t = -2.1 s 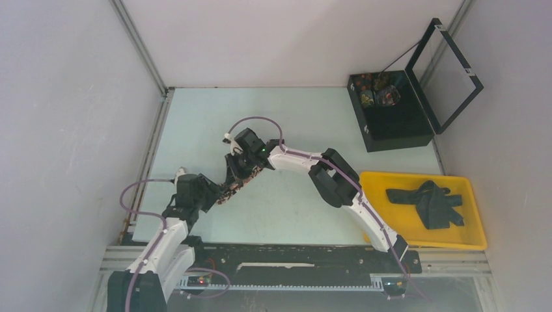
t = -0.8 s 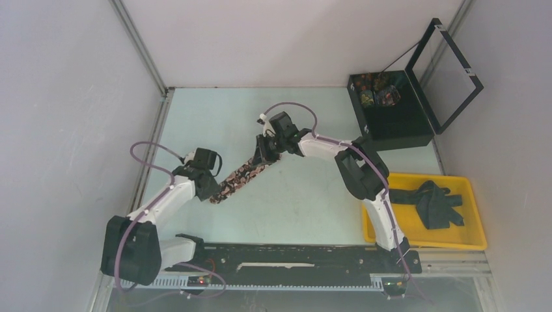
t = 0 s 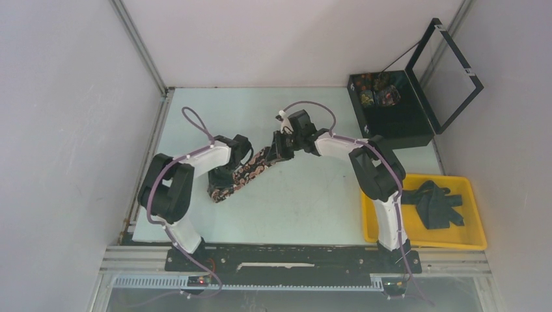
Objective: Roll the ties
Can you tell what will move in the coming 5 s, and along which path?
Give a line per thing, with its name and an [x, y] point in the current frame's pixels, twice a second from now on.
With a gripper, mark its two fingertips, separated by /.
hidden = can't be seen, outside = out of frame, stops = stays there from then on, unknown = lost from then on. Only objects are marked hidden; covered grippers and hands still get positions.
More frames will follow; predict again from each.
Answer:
robot's left gripper: [212, 192]/[218, 191] [214, 189]/[222, 189] [217, 184]/[230, 184] [211, 179]/[232, 177] [192, 184]/[215, 174] [193, 203]/[212, 188] [195, 201]/[212, 186] [198, 199]/[215, 183] [205, 198]/[222, 184] [209, 198]/[224, 185] [215, 195]/[227, 182]
robot's right gripper: [265, 162]/[266, 162] [267, 159]/[268, 159] [268, 155]/[269, 155] [269, 154]/[270, 154] [255, 159]/[256, 159] [228, 169]/[230, 169] [224, 176]/[225, 175] [226, 178]/[227, 178] [230, 180]/[231, 180] stops

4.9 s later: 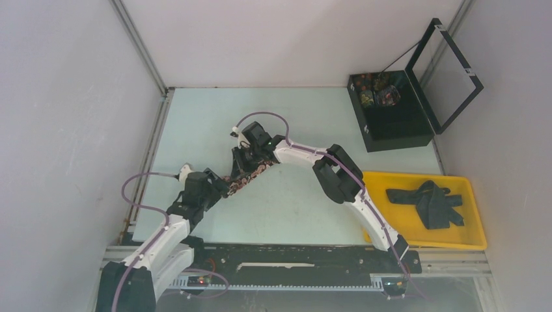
robot's left gripper: [214, 196]/[227, 183] [221, 190]/[230, 181] [224, 187]/[229, 182] [219, 191]/[225, 186] [218, 193]/[225, 190] [223, 189]/[230, 189] [226, 188]/[235, 189] [229, 185]/[241, 187] [228, 182]/[246, 185] [218, 174]/[242, 175] [200, 182]/[226, 177]
robot's right gripper: [231, 180]/[232, 180] [232, 179]/[233, 179] [233, 176]/[234, 175] [242, 162]/[246, 162] [252, 161]/[255, 161] [260, 158]/[263, 158] [269, 155]/[271, 156] [275, 149]/[278, 150] [279, 145]/[282, 146] stops

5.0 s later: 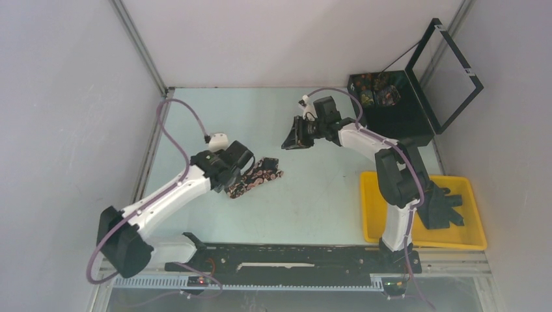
robot's left gripper: [201, 180]/[227, 176] [203, 193]/[226, 184] [210, 201]/[227, 192] [211, 201]/[226, 191] [214, 197]/[228, 187] [217, 198]/[231, 187] [222, 195]/[236, 184] [227, 195]/[240, 185] [229, 193]/[242, 182] stops
robot's right gripper: [282, 147]/[284, 148] [272, 155]/[274, 155] [250, 161]/[252, 160] [235, 173]/[237, 172] [234, 177]/[236, 177] [239, 181]/[241, 181] [241, 180]/[243, 180] stops

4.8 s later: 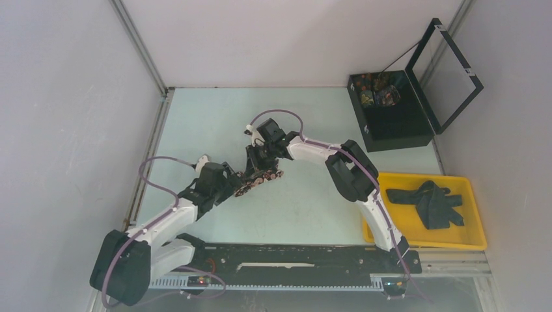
dark floral tie: [257, 177] [258, 177] [258, 177] [254, 179] [249, 183] stops
robot's left gripper: [227, 193]/[242, 181] [232, 189]/[245, 179] [236, 186]/[244, 180] [230, 189]/[239, 184] [225, 189]/[236, 186] [227, 187]/[238, 188] [230, 184]/[240, 187] [231, 184]/[241, 189] [236, 185]/[247, 191] [238, 182]/[253, 189] [237, 173]/[258, 178]
robot's right gripper: [245, 178]/[246, 178] [246, 177]/[247, 177] [246, 177]/[247, 177] [256, 168]/[257, 168] [262, 166]/[262, 166] [266, 163]/[267, 163] [273, 162]/[274, 162] [280, 158]/[281, 158] [288, 155]/[288, 155] stops

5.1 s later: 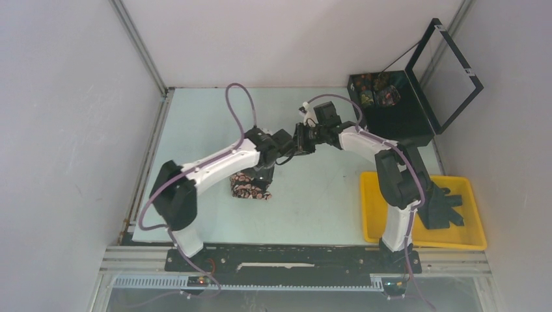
robot's left gripper: [234, 172]/[257, 177] [214, 185]/[238, 182] [211, 193]/[232, 184] [214, 192]/[234, 182] [221, 194]/[240, 183] [229, 192]/[247, 182] [235, 191]/[252, 181] [242, 189]/[257, 180] stops
robot's right gripper: [285, 154]/[285, 154] [262, 155]/[263, 155] [242, 171]/[243, 171] [242, 176]/[242, 176] [249, 181]/[249, 181] [255, 181]/[255, 181] [256, 180]/[256, 180] [259, 178]/[259, 178] [273, 171]/[282, 174] [263, 176]/[272, 179] [262, 178]/[271, 180]

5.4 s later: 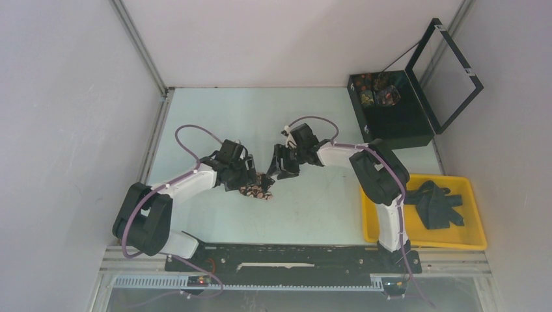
dark floral tie: [257, 186] [255, 187] [254, 188] [253, 190] [253, 193] [253, 195] [250, 198] [248, 201] stops
robot's left gripper: [242, 187]/[258, 182] [242, 187]/[258, 183] [242, 189]/[258, 185] [241, 192]/[258, 187] [240, 194]/[257, 187] [239, 196]/[255, 188] [235, 201]/[252, 193] [233, 207]/[247, 199] [235, 208]/[248, 198] [236, 207]/[249, 195] [235, 199]/[248, 187]
robot's right gripper: [267, 176]/[277, 178] [258, 179]/[266, 181] [254, 177]/[261, 180] [251, 179]/[259, 181] [250, 181]/[258, 184] [249, 185]/[257, 187] [245, 189]/[254, 191] [243, 192]/[251, 193] [240, 193]/[246, 195] [241, 193]/[243, 194] [245, 194]/[247, 194]

